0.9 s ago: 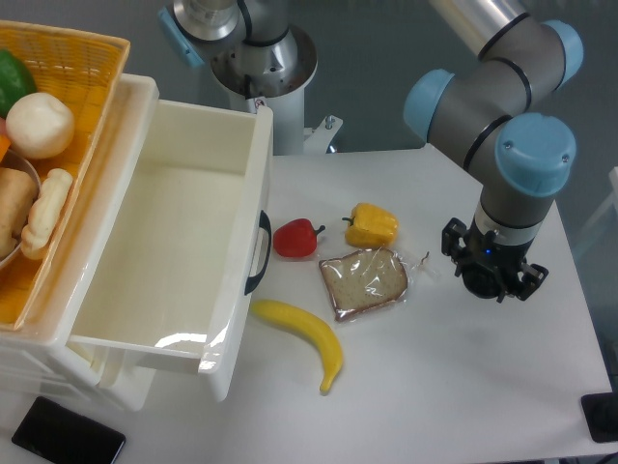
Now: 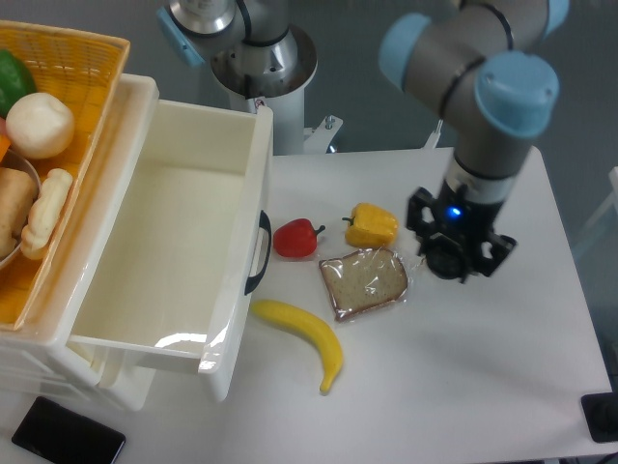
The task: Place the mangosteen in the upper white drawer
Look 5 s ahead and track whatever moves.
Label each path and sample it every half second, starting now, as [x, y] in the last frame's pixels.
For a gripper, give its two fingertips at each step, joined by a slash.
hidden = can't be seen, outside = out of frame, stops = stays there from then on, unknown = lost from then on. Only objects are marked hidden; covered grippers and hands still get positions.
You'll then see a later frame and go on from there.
dark round mangosteen: [445, 259] [346, 231] [238, 206] [209, 215] [179, 223] [177, 233] [163, 258] [125, 285] [99, 310] [109, 304] [115, 282]
gripper: [449, 269]/[445, 267] [355, 243]/[351, 241] [229, 215]/[226, 212] [165, 211]/[162, 207] [179, 233]/[175, 227] [182, 247]/[172, 231] [179, 257]/[163, 226] [182, 263]/[157, 212] [211, 258]/[174, 210] [374, 251]/[318, 216] [485, 278]/[431, 246]

